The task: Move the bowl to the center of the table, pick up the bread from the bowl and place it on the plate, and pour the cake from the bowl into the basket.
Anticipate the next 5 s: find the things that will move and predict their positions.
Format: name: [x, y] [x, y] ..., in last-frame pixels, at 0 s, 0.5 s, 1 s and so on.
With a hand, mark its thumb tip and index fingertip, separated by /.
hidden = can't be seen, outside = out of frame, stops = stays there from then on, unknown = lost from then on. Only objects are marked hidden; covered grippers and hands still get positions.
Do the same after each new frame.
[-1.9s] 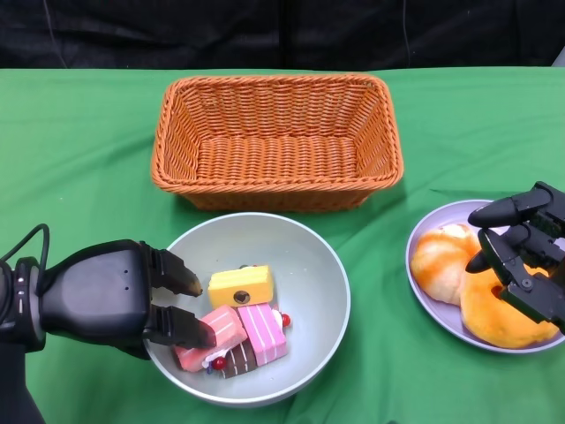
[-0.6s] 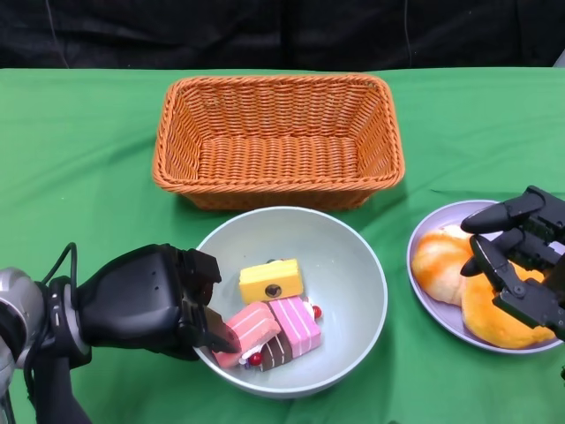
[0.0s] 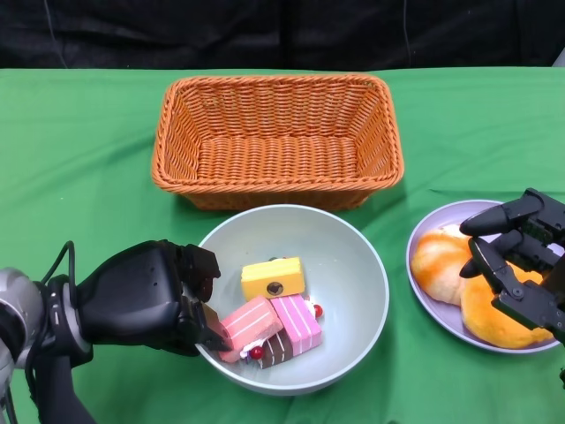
pale blue-grey bowl: [290, 300] [291, 299] [292, 297] [290, 289] [290, 270] [290, 248] [292, 189] [331, 110] [371, 31] [358, 43] [343, 64]
yellow cake slice: [273, 279] [274, 278] [275, 275] [273, 267] [274, 248] [275, 225] [271, 174] [314, 103] [358, 32] hidden hidden
salmon striped cake slice: [248, 329] [249, 328] [250, 324] [250, 317] [253, 300] [254, 282] [259, 231] [308, 142] [357, 53] hidden hidden
bright pink striped cake slice: [298, 324] [298, 323] [298, 321] [298, 312] [301, 292] [305, 271] [306, 216] [344, 132] [381, 48] hidden hidden
chocolate striped cake slice: [273, 344] [273, 342] [273, 339] [273, 332] [279, 314] [282, 295] [286, 243] hidden hidden hidden hidden
left robot hand: [212, 352]/[231, 348] [213, 350]/[233, 347] [214, 348]/[234, 344] [215, 341]/[236, 337] [217, 328]/[241, 326] [216, 311]/[239, 311] [221, 261]/[238, 260] [277, 189]/[288, 162] [334, 116]/[337, 64] [354, 87]/[336, 28] [341, 73]/[305, 28]
right robot hand: [471, 239]/[460, 229] [470, 240]/[458, 229] [469, 241]/[458, 230] [470, 240]/[459, 229] [471, 239]/[459, 229] [470, 237]/[458, 226] [466, 238]/[455, 227] [461, 239]/[452, 228] [456, 240]/[448, 230] stops

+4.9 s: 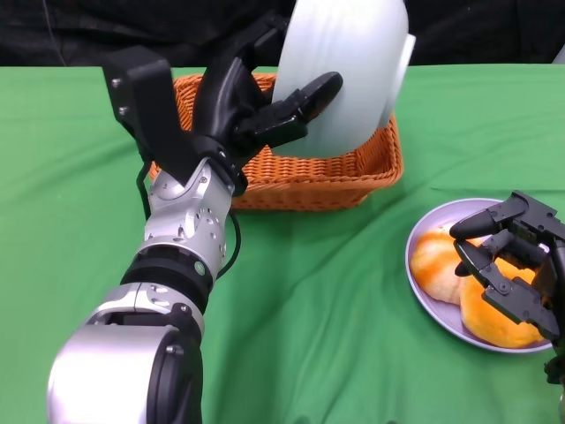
pale blue-grey bowl: [343, 67] [344, 52] [353, 42] [352, 43] [344, 38] [333, 29] [333, 30] [342, 34] [337, 31] [321, 20] [329, 24]
left robot hand: [341, 78]/[305, 32] [344, 55]/[305, 13] [351, 10]/[302, 2] [323, 0]/[283, 0] [301, 0]/[268, 0] [278, 0]/[252, 0] [268, 0]/[249, 0] [297, 0]/[268, 0] [289, 0]/[262, 0] [243, 0]/[231, 0] [265, 0]/[247, 0]

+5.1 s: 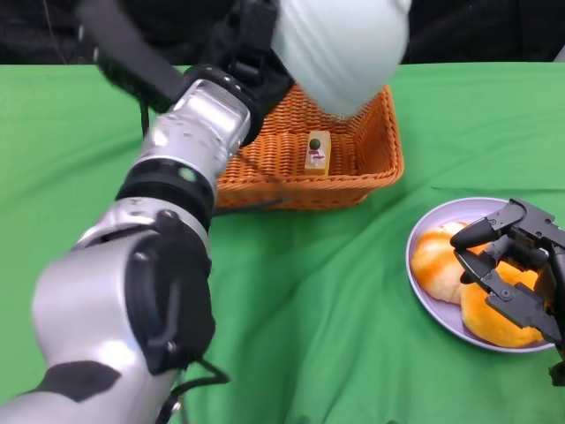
pale blue-grey bowl: [331, 25] [344, 34] [335, 49] [329, 40] [335, 38] [328, 34] [292, 36] [290, 41] [246, 105] [210, 135] [212, 236]
yellow cake slice: [318, 155] [318, 155] [318, 155] hidden [300, 155] [300, 155] [300, 155] [300, 155] hidden hidden [300, 155]
bright pink striped cake slice: hidden hidden hidden [298, 150] [273, 147] [273, 147] [273, 147] [273, 147] hidden hidden [273, 147]
chocolate striped cake slice: hidden hidden hidden [274, 160] [258, 165] [258, 165] [258, 165] [258, 165] hidden hidden hidden
left robot hand: [271, 0]/[252, 0] [333, 0]/[287, 0] [298, 0]/[265, 0] [262, 0]/[243, 0] [275, 0]/[250, 0] [287, 14]/[257, 4] [269, 49]/[249, 15] [258, 64]/[249, 19] [204, 185]/[224, 156] [171, 232]/[192, 215] [153, 326]/[169, 317]

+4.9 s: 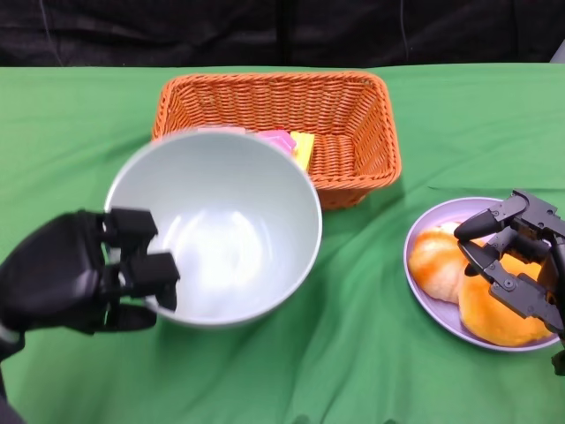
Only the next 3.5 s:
pale blue-grey bowl: [214, 228] [207, 268] [212, 271] stops
left robot hand: [156, 319]/[172, 310] [142, 352]/[157, 346] [147, 344]/[162, 340] [157, 349]/[196, 305] [167, 354]/[229, 269] [167, 345]/[216, 276] [165, 332]/[192, 293] [162, 319]/[168, 310]
right robot hand: [460, 242]/[454, 233] [459, 240]/[453, 231] [459, 240]/[453, 232] [458, 241]/[452, 233] [457, 241]/[450, 233] [452, 274]/[445, 265] [447, 314]/[438, 304] [441, 355]/[432, 344]

